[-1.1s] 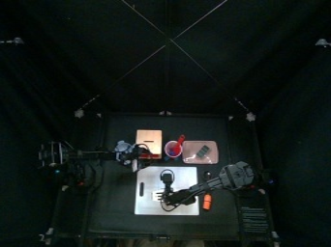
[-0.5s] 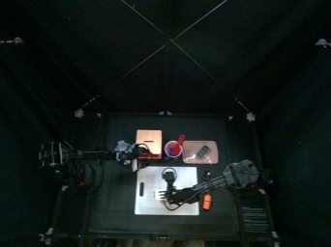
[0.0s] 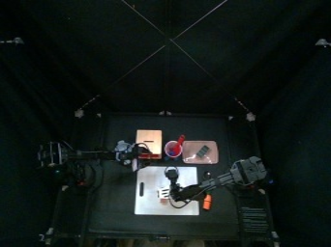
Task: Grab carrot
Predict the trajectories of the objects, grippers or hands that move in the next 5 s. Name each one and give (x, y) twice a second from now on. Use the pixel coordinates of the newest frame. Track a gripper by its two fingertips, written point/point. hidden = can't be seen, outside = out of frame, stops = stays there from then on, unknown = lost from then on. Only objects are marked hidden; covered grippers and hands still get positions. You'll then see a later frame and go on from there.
white slotted spatula: (170, 192) (172, 189) (174, 183) (176, 177) (179, 176) (182, 175) (186, 177) (196, 181) (204, 188) (212, 194) (213, 198)
robot's right gripper: (162, 190)/(171, 189) (164, 189)/(172, 185) (165, 182)/(173, 178) (165, 182)/(172, 176) (168, 181)/(174, 174) (171, 182)/(176, 175) (175, 186)/(179, 179) (184, 189)/(190, 185) (191, 196)/(199, 193) (199, 197)/(208, 196) (201, 199)/(212, 199)

